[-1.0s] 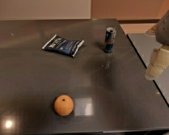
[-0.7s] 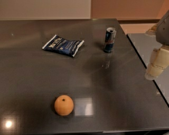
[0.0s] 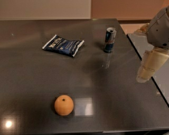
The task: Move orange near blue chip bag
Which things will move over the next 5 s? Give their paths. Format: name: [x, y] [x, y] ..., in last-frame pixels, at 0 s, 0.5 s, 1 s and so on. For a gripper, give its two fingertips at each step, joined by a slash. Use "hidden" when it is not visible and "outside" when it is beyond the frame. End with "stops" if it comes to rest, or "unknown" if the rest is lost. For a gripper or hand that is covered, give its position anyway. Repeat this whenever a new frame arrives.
orange: [64, 105] [64, 105] [64, 105] [64, 105] [64, 105] [64, 105] [64, 105] [64, 104] [63, 100] [64, 82] [67, 64]
robot gripper: [134, 33]/[140, 81] [113, 42]/[125, 90] [95, 54]/[110, 101] [80, 64]/[97, 110] [66, 70]/[83, 117] [59, 76]/[78, 123] [57, 82]/[74, 124] [56, 88]/[70, 119] [57, 92]/[65, 110] [60, 74]/[65, 92] [64, 56]/[67, 73]

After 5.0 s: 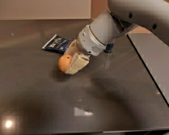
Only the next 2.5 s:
orange: [67, 64] [70, 57] [73, 55] [73, 56] [74, 58] [74, 59]
robot gripper: [64, 56]/[67, 73] [67, 50]/[69, 65] [70, 49]/[71, 62] [70, 50]/[71, 63] [71, 52]/[72, 65] [72, 52]/[73, 65]

